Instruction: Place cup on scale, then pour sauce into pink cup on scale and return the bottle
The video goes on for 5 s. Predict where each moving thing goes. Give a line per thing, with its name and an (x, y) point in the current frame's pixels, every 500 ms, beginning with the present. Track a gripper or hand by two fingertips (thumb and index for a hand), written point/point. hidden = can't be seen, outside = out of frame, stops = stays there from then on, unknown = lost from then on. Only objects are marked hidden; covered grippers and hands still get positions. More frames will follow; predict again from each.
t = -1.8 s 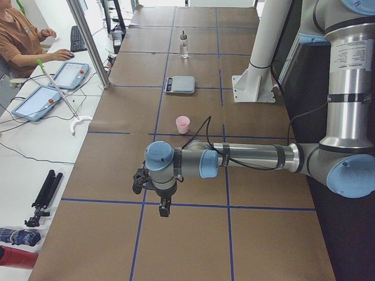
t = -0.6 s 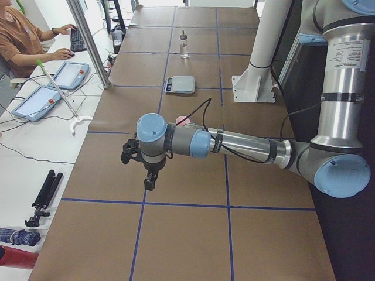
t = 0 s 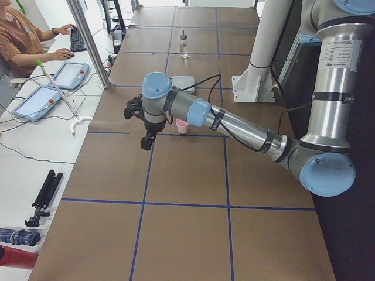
robot's left gripper: (149, 151)/(159, 134) (163, 130)/(170, 115) (178, 123)/(179, 109) (181, 127)/(181, 113) (183, 132)/(182, 119) (183, 134)/(183, 121) (184, 134)/(184, 121) (184, 135)/(183, 122) (183, 135)/(183, 123) (183, 131)/(182, 125) (183, 130)/(183, 127)

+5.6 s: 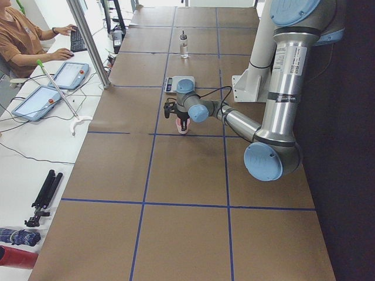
pink cup: (183, 125) (183, 124) (186, 108) (184, 95) (181, 83) (178, 71) (179, 74) (181, 76) (182, 77) stops
hand on the left: (70, 34)/(77, 29) (68, 32)/(73, 27) (52, 45)/(55, 43) (47, 49)/(50, 47) stops
robot's left gripper: (184, 131)/(184, 128) (184, 130)/(184, 128) (187, 117)/(187, 116) (188, 91)/(188, 90) (183, 74)/(183, 74) (182, 74)/(182, 74) (182, 78)/(182, 78) (185, 80)/(185, 80) stops

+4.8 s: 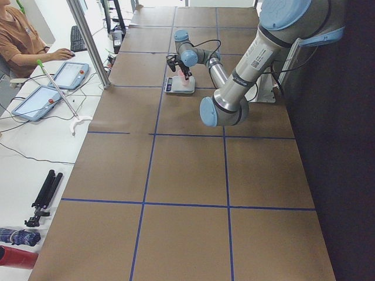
robot's left gripper: (187, 80)/(187, 80) (189, 82)/(186, 78) (190, 78)/(185, 69) (191, 75)/(188, 64) (172, 85)/(177, 75) (144, 105)/(155, 96) (115, 130)/(129, 119) (111, 166)/(127, 151) (126, 185)/(139, 168) (135, 188)/(146, 170) (135, 188)/(146, 170)
robot's right gripper: (182, 2)/outside (182, 2)/outside (182, 2)/outside (182, 2)/outside (182, 2)/outside (181, 4)/outside (183, 7)/(184, 3) (189, 16)/(190, 13) (188, 17)/(188, 13) (190, 22)/(189, 17) (194, 32)/(194, 26)

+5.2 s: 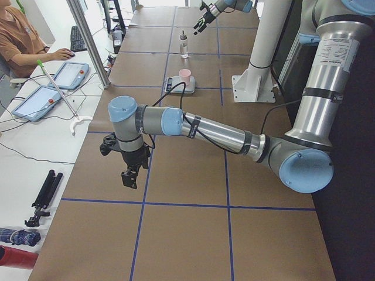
hand on the right: (69, 53)/(75, 54) (69, 53)/(75, 54) (69, 53)/(75, 54) (69, 53)/(75, 54) (69, 53)/(75, 55) (63, 50)/(70, 49) (58, 47)/(64, 44) (50, 42)/(56, 41) (48, 42)/(54, 43) stops
robot's right gripper: (195, 36)/(195, 31) (195, 43)/(195, 38) (194, 45)/(193, 39) (193, 46)/(193, 39) (192, 51)/(191, 44) (190, 49)/(190, 42) (190, 50)/(190, 43) (189, 52)/(189, 45) (188, 52)/(188, 45) (185, 53)/(185, 46) (182, 52)/(183, 44)

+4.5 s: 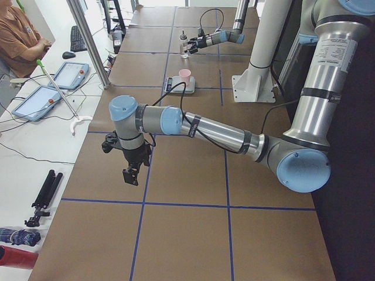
clear glass sauce bottle: (184, 46) (184, 46) (184, 46) (184, 46) (184, 45) (183, 43) (181, 38) (180, 34) (178, 31) (177, 30) (177, 36)
hand on the right: (46, 42)/(52, 44) (47, 42)/(52, 44) (47, 44)/(52, 45) (46, 47)/(50, 47) (45, 49)/(49, 49) (45, 50)/(49, 50) outside outside outside outside outside
robot's right gripper: (185, 53)/(185, 46) (182, 52)/(183, 44) (181, 51)/(182, 44) (180, 53)/(181, 45) (179, 52)/(180, 46) (179, 50)/(179, 45) (178, 46)/(177, 40) (178, 40)/(176, 33) (176, 39)/(174, 30) (172, 39)/(171, 29) (171, 43)/(171, 33)

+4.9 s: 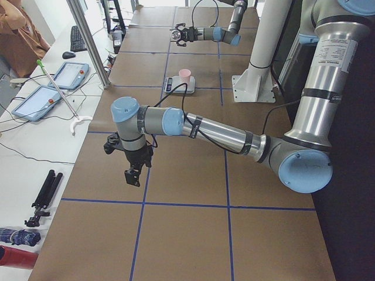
clear glass sauce bottle: (176, 35) (178, 38) (180, 42) (182, 45) (182, 47) (182, 49) stops
robot's right gripper: (171, 42)/(171, 33) (173, 44)/(172, 34) (176, 46)/(176, 37) (177, 49)/(177, 40) (177, 51)/(177, 42) (177, 52)/(177, 43) (177, 55)/(177, 47) stops

